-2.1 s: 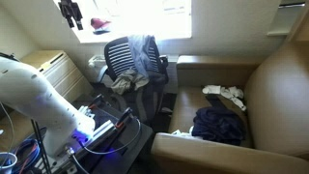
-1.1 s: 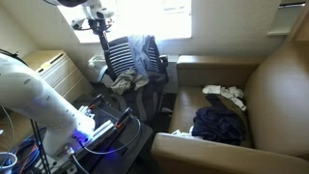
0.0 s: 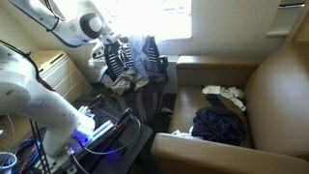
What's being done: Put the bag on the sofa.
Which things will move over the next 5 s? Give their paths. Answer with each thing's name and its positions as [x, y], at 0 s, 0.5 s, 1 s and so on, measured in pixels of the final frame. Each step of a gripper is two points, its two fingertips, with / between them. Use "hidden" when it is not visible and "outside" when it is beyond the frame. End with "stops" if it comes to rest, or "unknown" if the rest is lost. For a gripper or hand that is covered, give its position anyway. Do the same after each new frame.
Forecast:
gripper: [127, 69]/[128, 61] [126, 80]/[125, 73] [121, 90]/[119, 84] [123, 91]/[117, 85] [137, 96]/[132, 93] [138, 96]/[133, 93] [143, 97]/[139, 93] [146, 99]/[142, 95] [163, 95]/[154, 92] [179, 97]/[167, 95] [174, 98]/[161, 96]

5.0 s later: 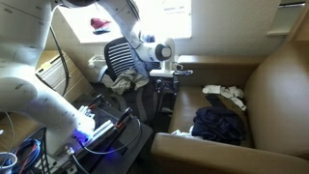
black and grey backpack: [138, 101] [138, 101] [138, 101] [138, 101] [138, 102] [138, 102] [138, 100] [139, 97] [138, 91] [136, 83] [143, 88]
gripper: [174, 98]/[161, 96] [164, 101]/[151, 103] [161, 102]/[149, 104] [155, 115]/[143, 114] [156, 115]/[146, 114] [154, 115]/[149, 115] [152, 111]/[151, 111] [146, 90]/[145, 91] [138, 74]/[137, 74] [125, 52]/[123, 52] [114, 31]/[112, 31]

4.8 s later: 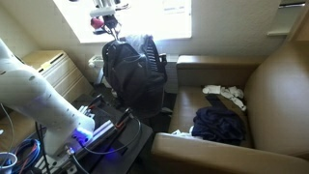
black and grey backpack: [134, 76] [155, 103] stops
gripper: [118, 39]/[116, 40] [111, 25]/[109, 25] [115, 29]/[109, 30] [146, 41]/[136, 49] [157, 52]/[146, 60] [168, 77]/[155, 84] [177, 93]/[165, 100] [178, 98]/[167, 104] [180, 104]/[169, 109] [179, 103]/[171, 109] [175, 100]/[167, 107]

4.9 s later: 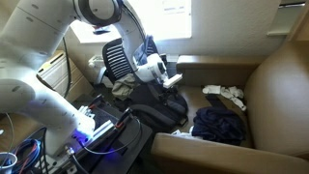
black and grey backpack: [155, 104] [155, 104] [155, 104] [155, 104] [156, 104] [158, 97] [168, 85] [186, 66] [192, 42] [196, 36] [245, 32]
gripper: [175, 100]/[168, 106] [176, 104]/[167, 109] [179, 101]/[170, 107] [179, 103]/[171, 108] [178, 104]/[175, 106] [182, 85]/[181, 86] [186, 51]/[186, 52] [178, 18]/[178, 19] outside outside outside

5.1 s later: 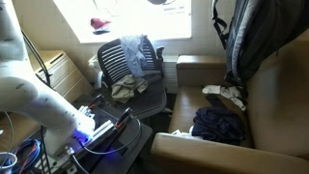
black and grey backpack: [261, 30] [242, 42] [255, 54] [247, 65] [250, 69] [245, 92] [242, 105] [241, 109] [242, 108] stops
gripper: outside outside outside outside outside [269, 34]/[266, 41] [269, 72]/[268, 73] [257, 82]/[253, 86] [275, 70]/[273, 73] [284, 70]/[283, 71] [277, 68]/[277, 69]

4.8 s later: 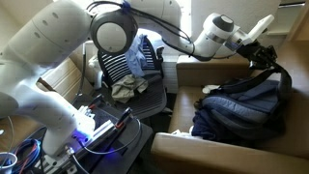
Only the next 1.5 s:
gripper: [279, 69]/[279, 70] [282, 67]/[282, 69] [285, 64]/[284, 69] [270, 82]/[269, 91]

